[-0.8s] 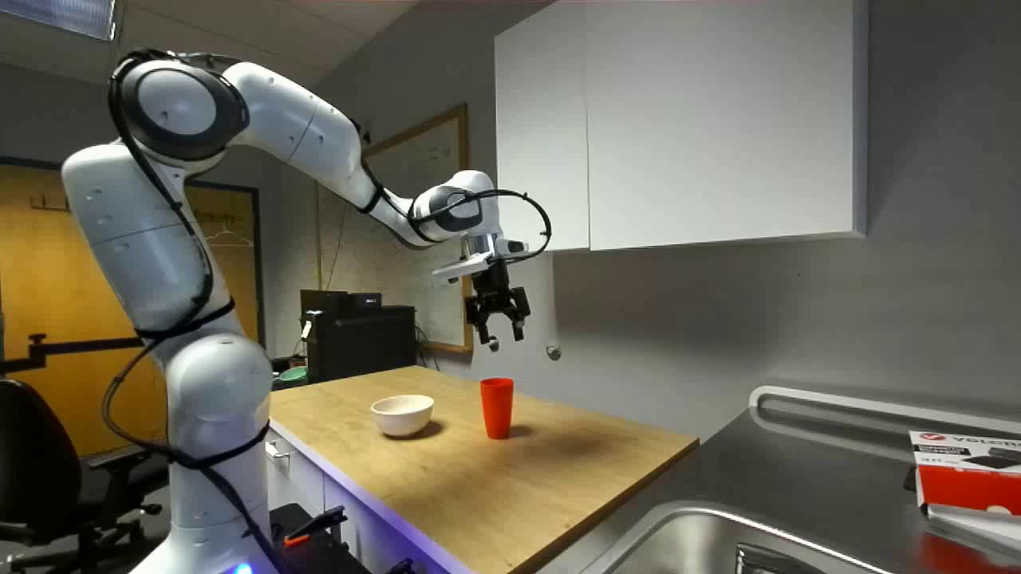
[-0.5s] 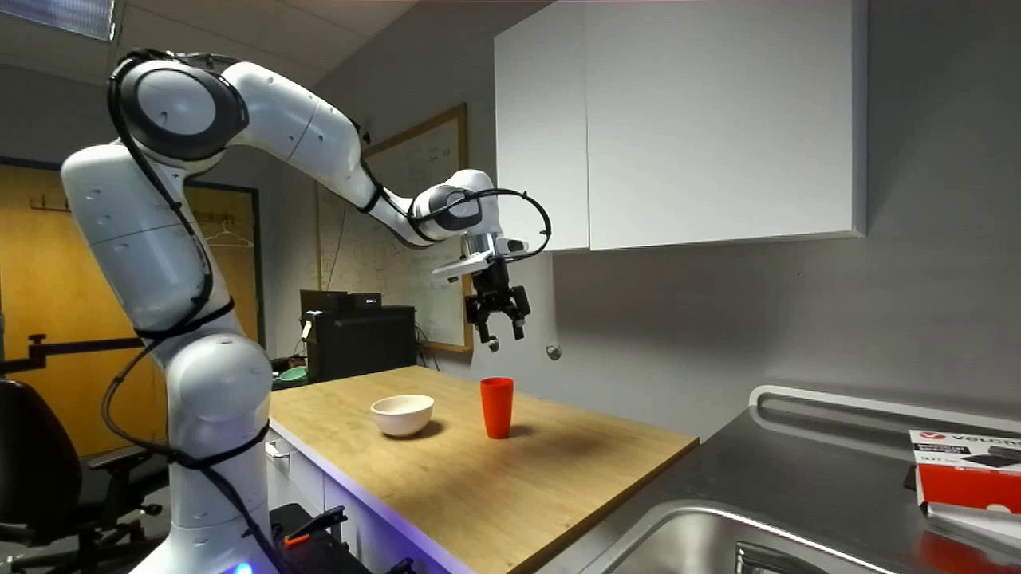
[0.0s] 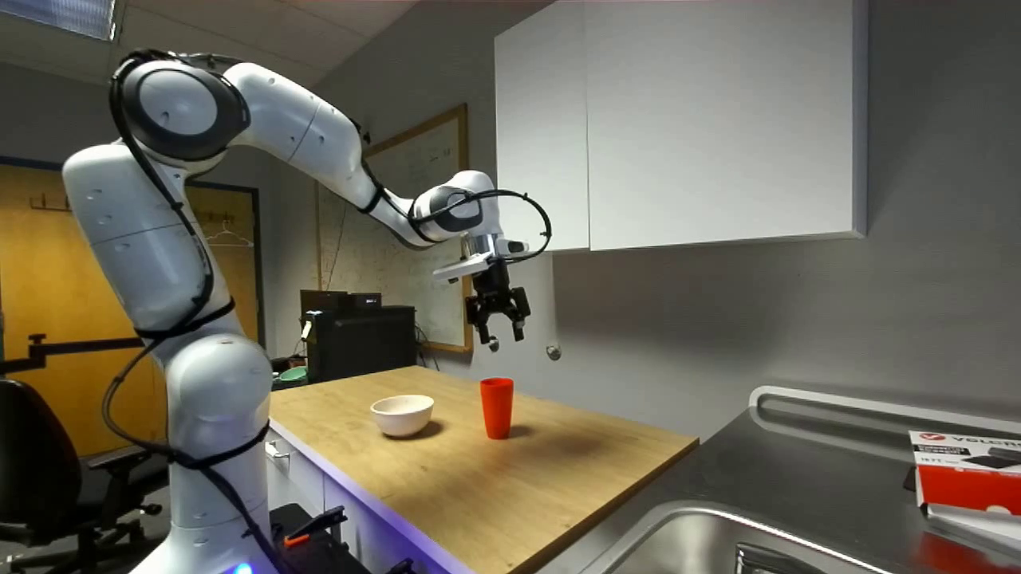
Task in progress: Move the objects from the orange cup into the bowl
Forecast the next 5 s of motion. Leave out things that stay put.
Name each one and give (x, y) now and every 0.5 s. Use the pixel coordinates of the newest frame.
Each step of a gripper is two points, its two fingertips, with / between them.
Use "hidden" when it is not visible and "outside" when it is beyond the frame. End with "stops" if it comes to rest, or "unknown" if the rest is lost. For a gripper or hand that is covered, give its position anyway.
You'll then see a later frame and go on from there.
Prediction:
orange cup: (498, 407) (498, 407) (498, 407) (498, 407) (498, 407) (498, 408) (494, 407) (484, 406) (466, 402) (458, 381) (444, 379)
gripper: (520, 338)/(488, 342) (522, 349)/(490, 352) (523, 364)/(494, 364) (523, 378)/(494, 377) (522, 391)/(499, 390) (516, 399)/(510, 399) (512, 394)/(511, 394) (496, 388)/(494, 388) (477, 382)/(476, 383) (462, 359)/(461, 360) (442, 358)/(442, 359)

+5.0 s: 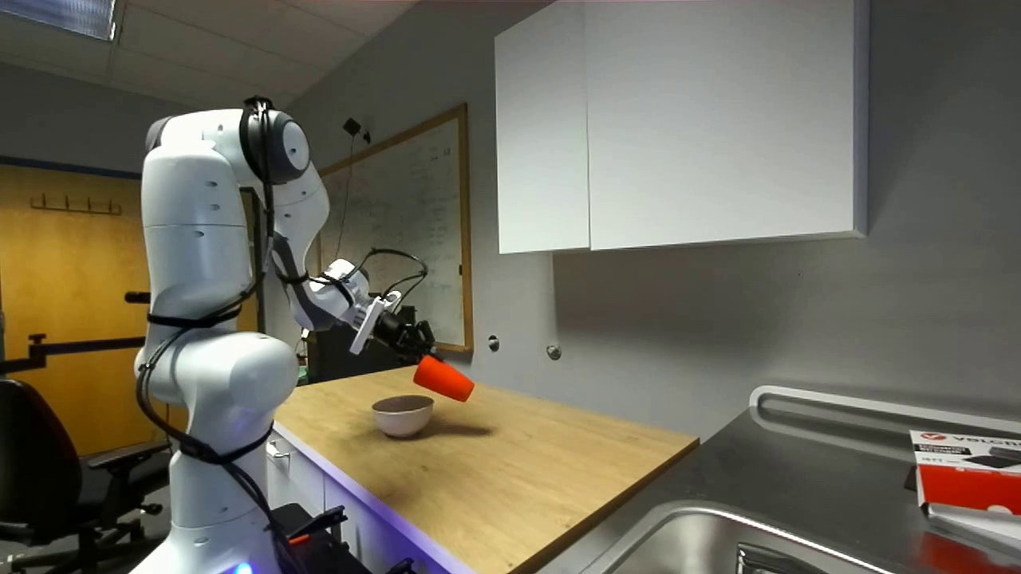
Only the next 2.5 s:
orange cup: (444, 379) (447, 384) (451, 381) (429, 375) (419, 370) (415, 365)
gripper: (442, 358)/(442, 359) (441, 364)/(441, 365) (441, 363)/(441, 365) (422, 363)/(422, 364) (398, 350)/(399, 351) (399, 349)/(400, 350)

